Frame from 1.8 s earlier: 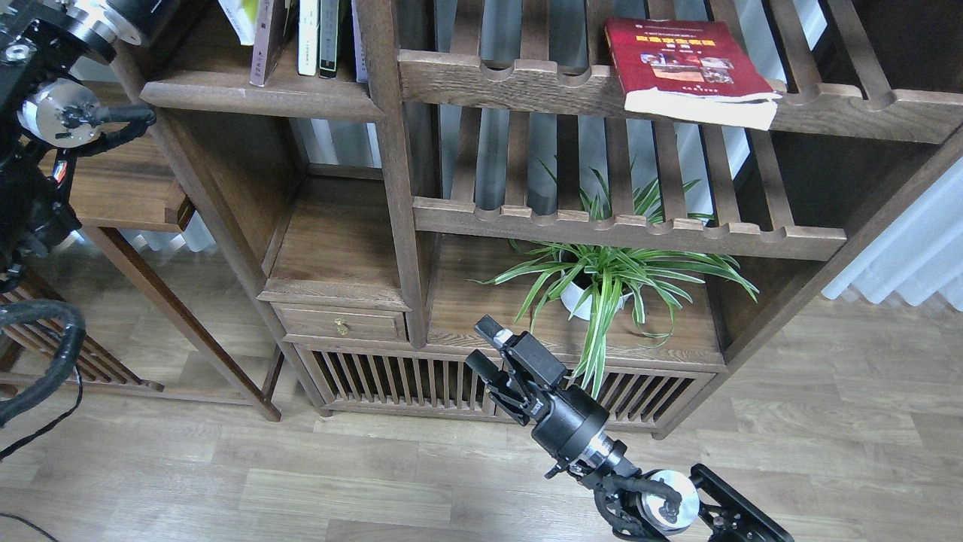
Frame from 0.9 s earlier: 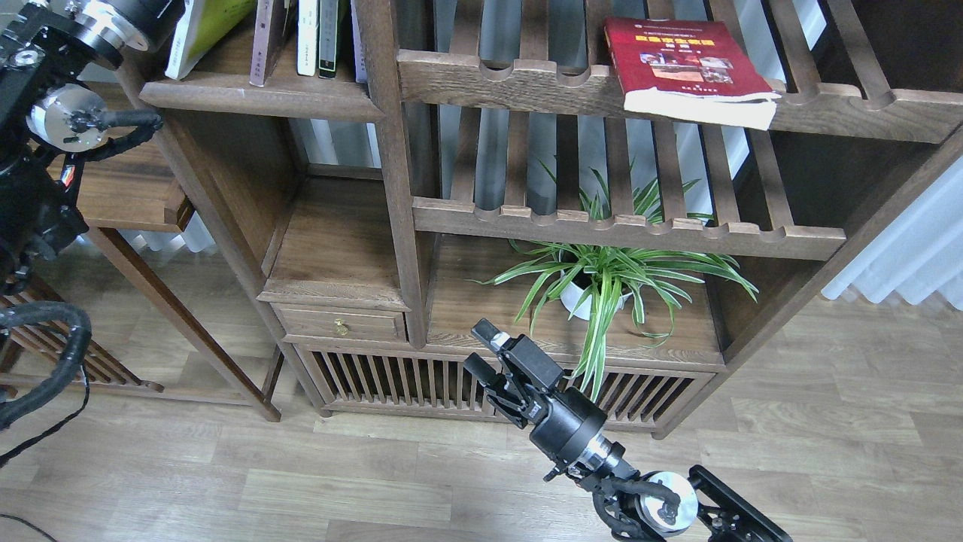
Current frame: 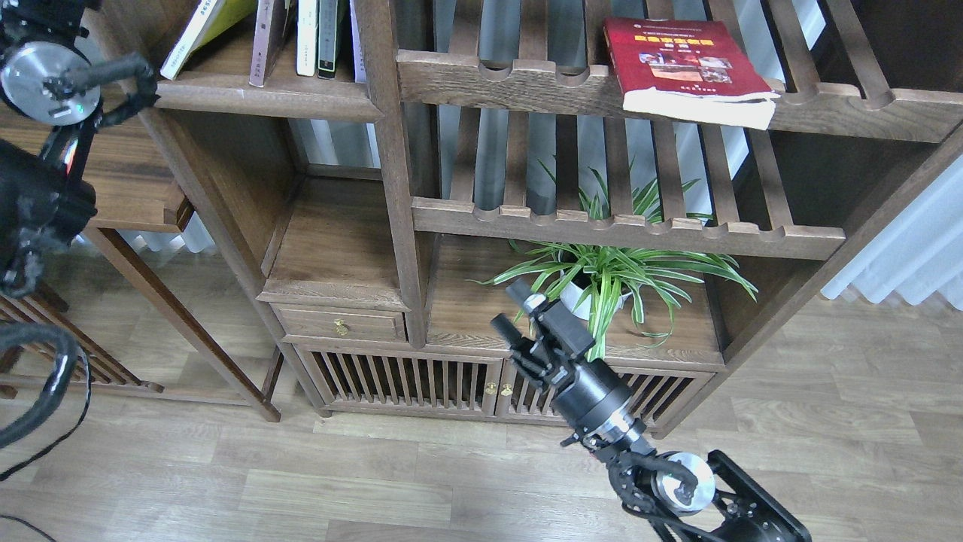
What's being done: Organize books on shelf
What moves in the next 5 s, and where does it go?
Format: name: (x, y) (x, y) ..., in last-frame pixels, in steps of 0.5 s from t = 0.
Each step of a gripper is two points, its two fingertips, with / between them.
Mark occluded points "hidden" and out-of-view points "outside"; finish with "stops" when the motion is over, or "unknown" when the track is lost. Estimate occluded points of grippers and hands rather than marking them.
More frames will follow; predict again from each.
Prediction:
red paperback book: (691, 69) (691, 69) (691, 69) (691, 69) (691, 69) (691, 69) (689, 67) (685, 64) (695, 52) (717, 33) (685, 71)
robot's left gripper: outside outside outside (420, 96)/(468, 149) (452, 137)/(494, 190) (455, 138)/(494, 190) (446, 131)/(487, 183) (440, 130)/(482, 181) (439, 133)/(480, 184) (425, 134)/(468, 183) (425, 151)/(469, 201)
robot's right gripper: (546, 261)/(489, 296) (580, 232)/(521, 261) (590, 190)/(527, 222) (670, 102)/(596, 125) (686, 89)/(614, 100) (686, 80)/(617, 89) (705, 70)/(640, 78) (689, 65)/(652, 66) (690, 63)/(678, 63) (710, 40)/(706, 40) (693, 80)/(689, 80)

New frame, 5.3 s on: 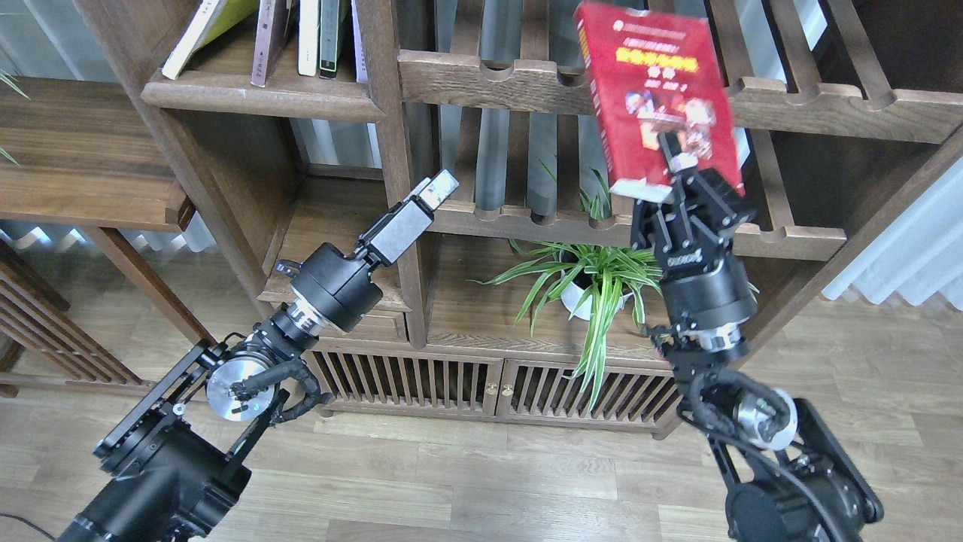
red paperback book: (658, 102) (597, 175) (588, 201) (565, 243) (510, 300) (477, 325) (447, 354) (444, 366) (444, 360) (437, 362) (382, 304)
robot's left gripper: (430, 160)/(475, 212) (434, 181)/(478, 233) (416, 251)/(459, 295) (398, 246)/(445, 284) (411, 275)/(453, 312) (407, 317)/(440, 356) (418, 326)/(446, 361) (448, 362)/(451, 366) (447, 362)/(448, 363) (425, 356)/(426, 358) (391, 305)/(391, 306)
robot's right gripper: (641, 148)/(637, 149) (587, 217)/(584, 218) (577, 249)/(574, 250) (557, 280)/(552, 282) (510, 327)/(505, 330) (474, 358)/(470, 362) (452, 378)/(446, 384) (441, 390)/(436, 396) (457, 387)/(422, 429) (497, 359)/(453, 405) (510, 345)/(466, 388)

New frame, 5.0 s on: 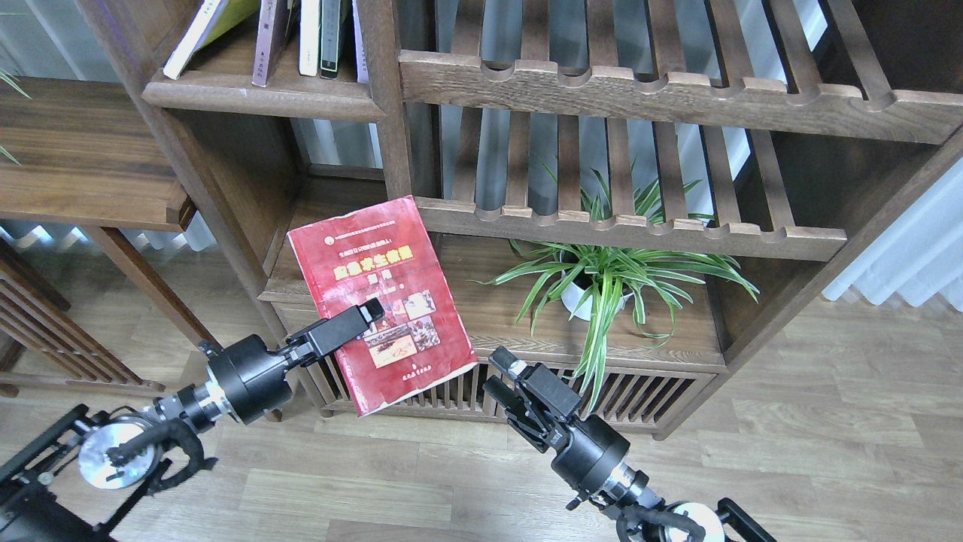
red paperback book: (382, 304) (317, 223) (234, 108) (170, 16) (128, 9) (95, 4) hidden hidden hidden hidden hidden
robot's left gripper: (391, 306)/(392, 306) (295, 183)/(296, 183) outside outside outside outside outside outside outside outside outside
robot's right gripper: (510, 345)/(466, 388) (509, 346)/(466, 390) (510, 349)/(467, 393) (513, 349)/(469, 392) (513, 346)/(469, 389) (514, 324)/(470, 367) (512, 315)/(468, 359) (514, 311)/(470, 355) (511, 314)/(466, 359) stops

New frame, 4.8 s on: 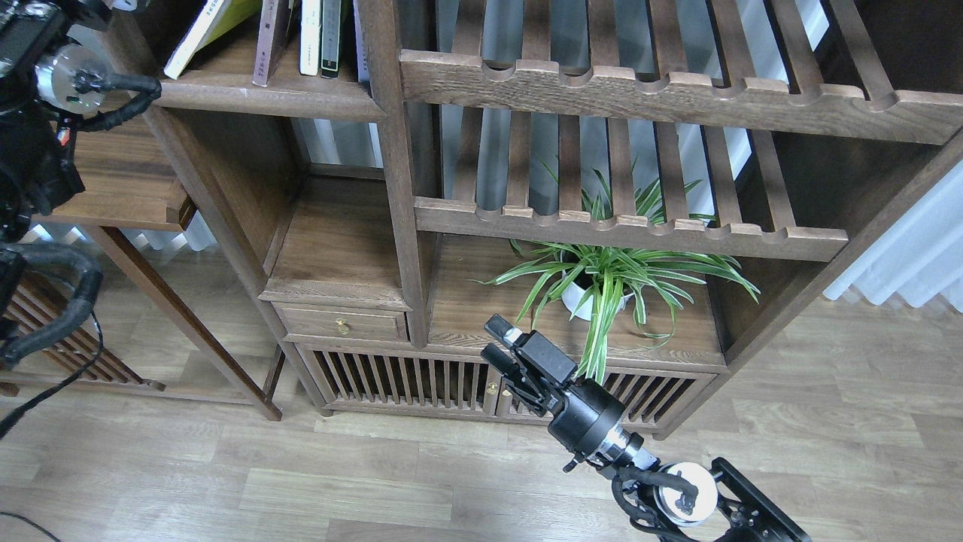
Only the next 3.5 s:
robot's left gripper: outside outside outside outside outside outside outside (403, 107)/(471, 164)
robot's right gripper: (507, 312)/(462, 357) (506, 310)/(461, 356) (508, 316)/(463, 361) (507, 319)/(462, 365) (512, 310)/(466, 355) (508, 283)/(459, 330) (503, 269)/(450, 318) (501, 270)/(448, 320)

